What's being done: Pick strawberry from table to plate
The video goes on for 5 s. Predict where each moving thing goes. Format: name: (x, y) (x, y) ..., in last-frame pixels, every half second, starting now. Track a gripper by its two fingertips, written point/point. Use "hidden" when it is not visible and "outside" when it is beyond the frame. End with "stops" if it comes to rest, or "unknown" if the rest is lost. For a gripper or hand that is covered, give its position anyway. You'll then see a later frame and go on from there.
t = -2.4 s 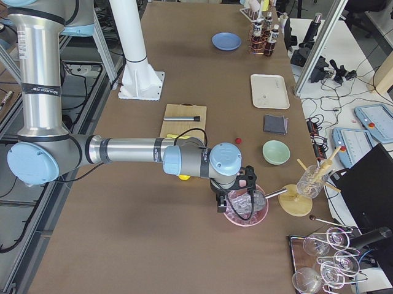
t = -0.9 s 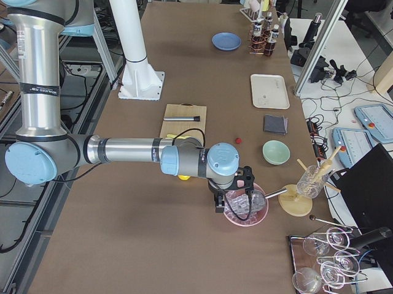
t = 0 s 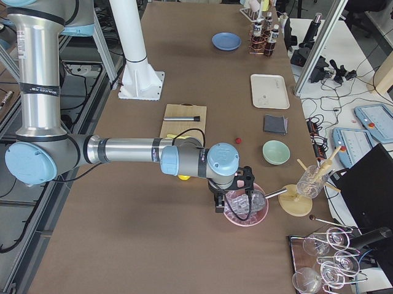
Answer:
robot's left gripper: outside outside outside outside outside outside outside outside outside/(221, 1) outside/(225, 3) (231, 7)/(229, 10)
robot's right gripper: (218, 183)/(219, 206) (218, 183)/(219, 206) (218, 183)/(219, 206) (219, 182)/(221, 205) (220, 182)/(221, 204) (220, 181)/(221, 204) (221, 180)/(222, 203) (226, 171)/(229, 193) (236, 147)/(240, 167) (241, 123)/(245, 141) (243, 115)/(246, 131)

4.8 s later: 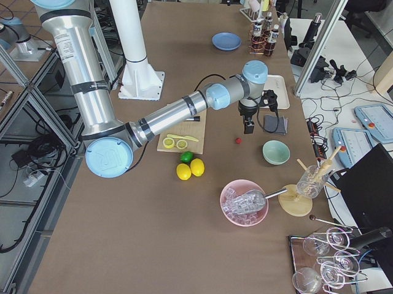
blue plate: (227, 41) (227, 41) (227, 41) (226, 41) (225, 42) (224, 43) (226, 42) (228, 42) (221, 53) (213, 65) (206, 78)
robot's left gripper: (230, 3)/(228, 6) (230, 17)/(229, 21) (227, 29)/(226, 32) (226, 31)/(225, 35) (225, 34)/(225, 36) (224, 36)/(224, 36) (231, 26)/(231, 26) (228, 33)/(228, 33) (222, 48)/(222, 48) (211, 63)/(211, 63) (205, 69)/(205, 70)
robot's right gripper: (242, 116)/(246, 133) (243, 116)/(246, 131) (244, 122)/(246, 137) (244, 125)/(245, 141) (243, 126)/(244, 141) (243, 126)/(244, 141) (244, 126)/(245, 142) (244, 129)/(245, 144) (240, 128)/(242, 142) (239, 130)/(241, 144) (239, 132)/(241, 145)

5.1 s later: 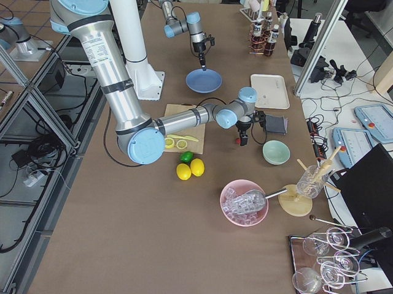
small red strawberry: (238, 141) (238, 141) (238, 141) (238, 141) (238, 141) (238, 133) (239, 116) (233, 98) (223, 86) (215, 86) (208, 86)
robot's left gripper: (205, 70)/(205, 70) (205, 70)/(205, 70) (205, 70)/(205, 70) (205, 70)/(205, 70) (205, 68)/(205, 72) (206, 66)/(206, 71) (217, 58)/(215, 63) (226, 44)/(223, 50) (229, 28)/(227, 35) (226, 22)/(225, 29) (223, 19)/(222, 24)
robot's right gripper: (239, 132)/(242, 145) (240, 132)/(242, 145) (239, 133)/(241, 146) (238, 136)/(240, 145) (238, 139)/(239, 143) (240, 134)/(241, 139) (243, 114)/(243, 119) (232, 94)/(233, 98) (217, 80)/(217, 83) (206, 80)/(206, 83) (204, 83)/(205, 86)

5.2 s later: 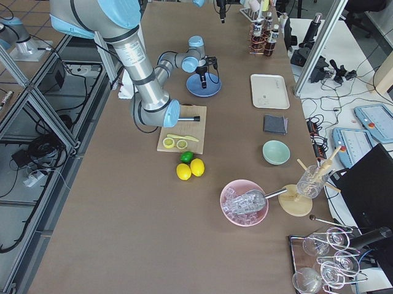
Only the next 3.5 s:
robot's left gripper: (223, 18)/(222, 23) (224, 16)/(223, 21) (225, 3)/(223, 9) outside stops
robot's right gripper: (204, 85)/(205, 88) (204, 76)/(205, 86) (214, 81)/(215, 92) (226, 111)/(231, 124) (232, 145)/(236, 161) (231, 182)/(235, 203) (227, 198)/(229, 222) (224, 201)/(226, 225)

